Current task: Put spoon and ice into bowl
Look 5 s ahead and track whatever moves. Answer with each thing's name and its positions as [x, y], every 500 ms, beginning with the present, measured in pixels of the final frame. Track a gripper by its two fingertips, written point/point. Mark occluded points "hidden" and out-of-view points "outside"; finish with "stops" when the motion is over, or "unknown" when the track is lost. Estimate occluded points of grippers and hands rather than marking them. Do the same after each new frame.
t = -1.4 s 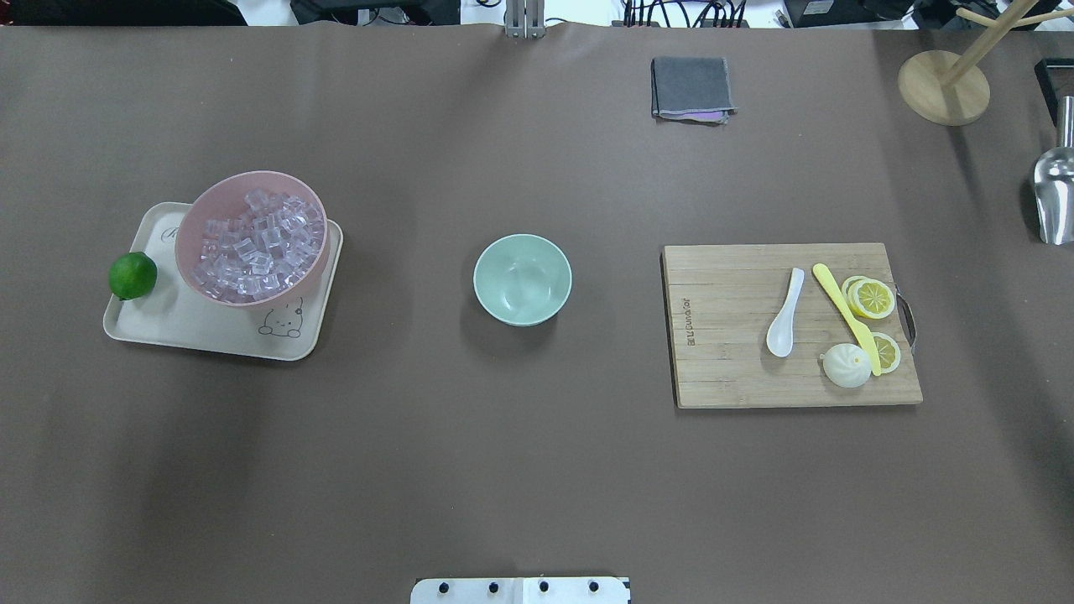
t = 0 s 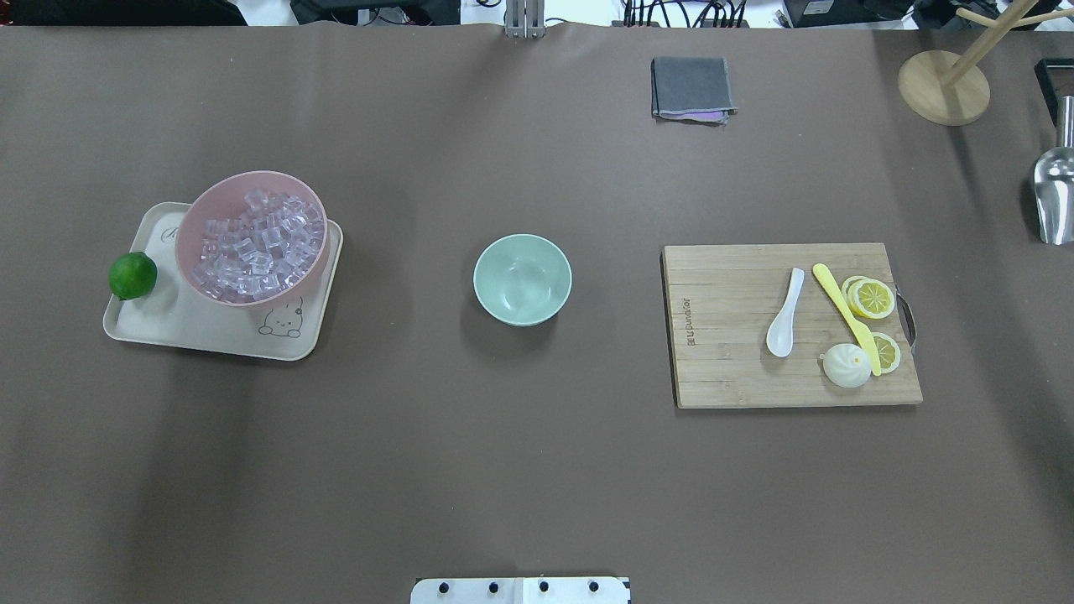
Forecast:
white ceramic spoon: [784, 315] [784, 315] [784, 315] [784, 315] [784, 315] [784, 315] [784, 315] [784, 315] [787, 317] [775, 308] [701, 272]
robot's left gripper: outside outside outside outside outside outside outside/[33, 163] outside/[51, 164] outside/[52, 164] outside/[60, 162] [84, 184]/[149, 171]
robot's right gripper: outside outside outside [1048, 238]/outside [898, 234]/[954, 237] [798, 267]/[848, 274] [779, 306]/[817, 310] [770, 305]/[805, 309] [774, 303]/[796, 305] [780, 296]/[784, 297] [705, 252]/[709, 254]

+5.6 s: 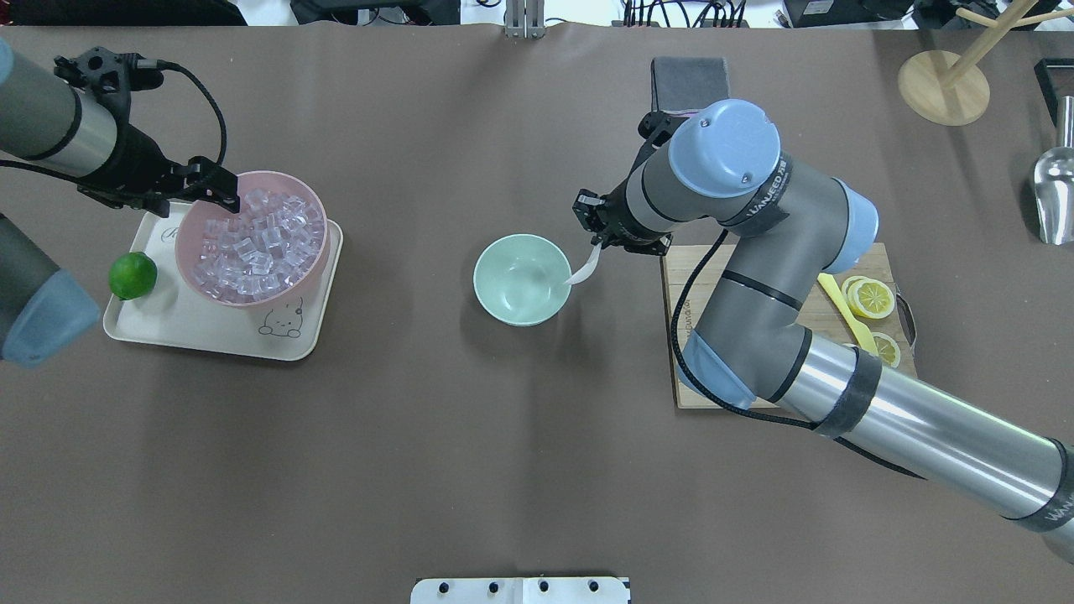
white ceramic spoon: [582, 265] [552, 271] [533, 276] stops
robot's left gripper: [170, 210]/[235, 206] [201, 227]/[263, 229] [213, 236]/[273, 240] [236, 238]/[290, 242] [241, 242]/[281, 248] [240, 246]/[278, 253] [242, 249]/[277, 254] [242, 251]/[275, 256] [248, 256]/[272, 259] [254, 258]/[267, 260] [252, 251]/[266, 253]
robot's right gripper: [600, 239]/[603, 241] [560, 242]/[564, 245] [543, 251]/[549, 255] [531, 222]/[578, 250] [569, 216]/[625, 248] [623, 207]/[680, 239] [679, 194]/[737, 225] [757, 192]/[817, 220] [816, 184]/[877, 210] [833, 183]/[893, 210] [869, 184]/[930, 208]

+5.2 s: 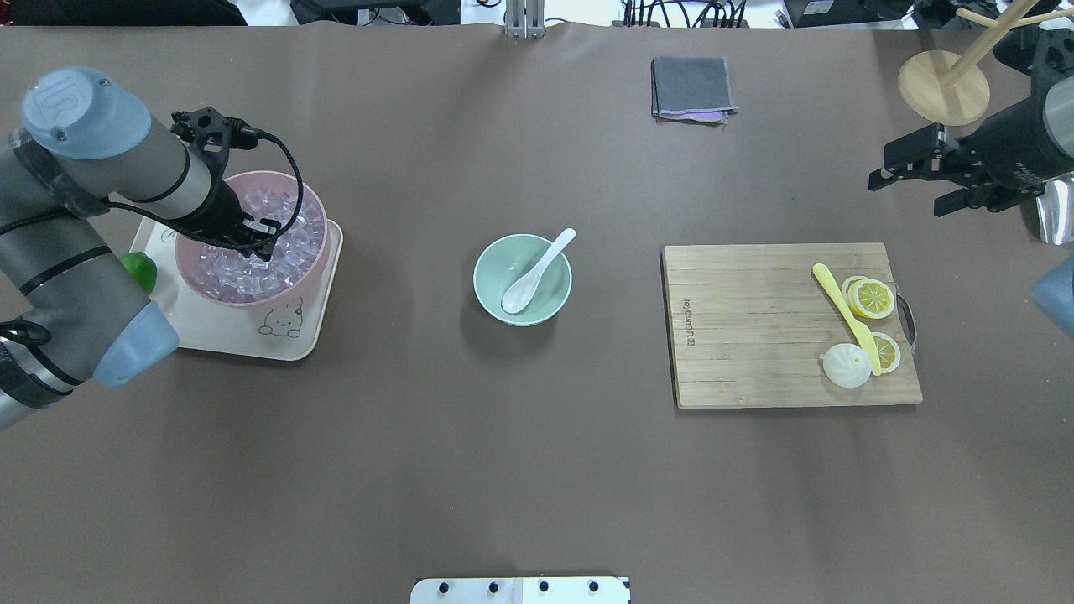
clear ice cube: [267, 257] [352, 254] [438, 252] [509, 254] [515, 276] [515, 301] stops
robot's left gripper: [249, 243]/[263, 245] [285, 212]/[299, 213] [427, 226]/[442, 225] [502, 247]/[517, 246] [483, 261]/[517, 258] [306, 205]/[375, 216] [41, 139]/[112, 167] outside outside outside outside
robot's right gripper: [888, 187]/[950, 208] [971, 210]/[1035, 221] [1044, 250]/outside outside outside outside outside outside outside outside outside

